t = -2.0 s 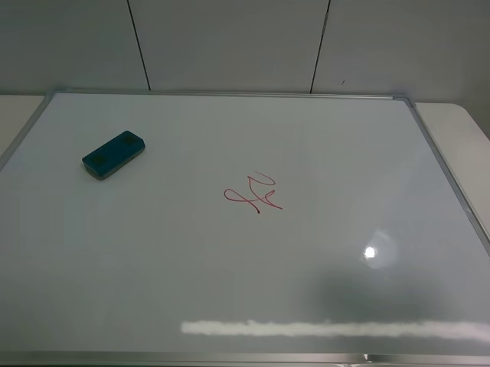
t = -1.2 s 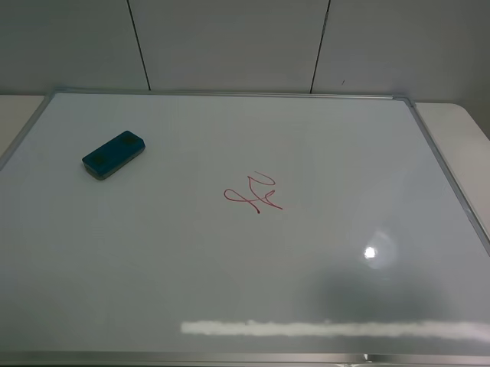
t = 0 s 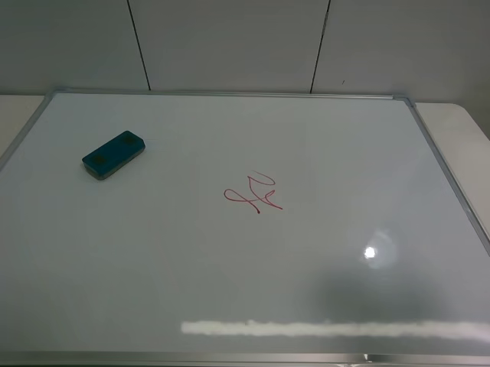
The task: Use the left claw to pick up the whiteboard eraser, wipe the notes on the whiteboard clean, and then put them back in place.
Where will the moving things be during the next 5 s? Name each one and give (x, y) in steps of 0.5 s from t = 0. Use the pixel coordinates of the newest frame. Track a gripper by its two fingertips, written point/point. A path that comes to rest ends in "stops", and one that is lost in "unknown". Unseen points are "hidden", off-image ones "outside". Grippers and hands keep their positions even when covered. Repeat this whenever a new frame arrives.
black robot gripper: outside outside outside outside outside outside (32, 160)/(6, 148) (56, 150)/(30, 137) (80, 140)/(55, 127) (102, 134)/(77, 120) (114, 145)/(89, 129)

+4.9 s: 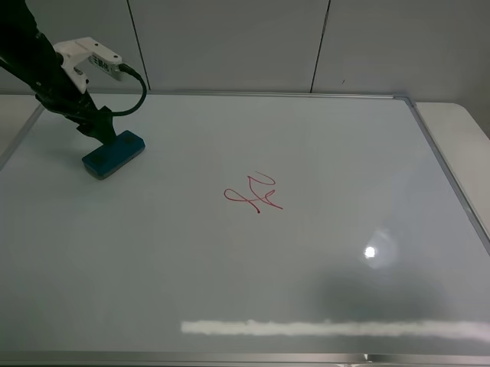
blue whiteboard eraser: (113, 154) (113, 154) (113, 154) (113, 154) (110, 152) (120, 145) (152, 145) (190, 156) (204, 176) (227, 187) (250, 209)
black robot gripper: (112, 141)/(87, 126) (128, 163)/(101, 145) (130, 168)/(103, 149) (130, 164)/(103, 146) (120, 158)/(105, 146) (133, 149)/(114, 138) (166, 151)/(144, 140) (204, 159)/(181, 149) (217, 179)/(195, 169) (240, 191)/(218, 180) (266, 215)/(241, 202)

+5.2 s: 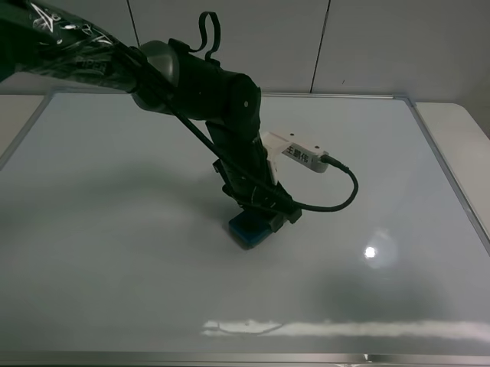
blue whiteboard eraser: (260, 222) (267, 233) (268, 201) (244, 165) (225, 151) (213, 139) (204, 123) (174, 127) (126, 149) (79, 166) (69, 170)
black robot gripper: (277, 229)/(250, 215) (285, 243)/(258, 226) (283, 209)/(258, 194) (257, 171)/(234, 158) (237, 156)/(215, 144) (226, 145)/(203, 132) (219, 128)/(194, 116) (191, 130)/(162, 120) (144, 150)/(112, 143) (98, 167)/(66, 161) (88, 170)/(56, 165)

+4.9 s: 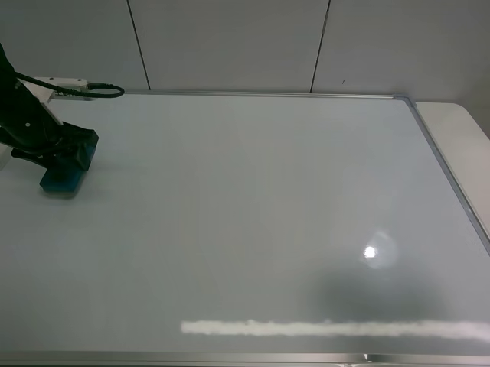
blue whiteboard eraser: (68, 167) (72, 177) stops
black robot gripper: (87, 167)/(55, 163) (91, 176)/(58, 172) (85, 161)/(40, 156) (72, 132)/(7, 126) (19, 71)/(0, 65) outside outside outside outside outside outside

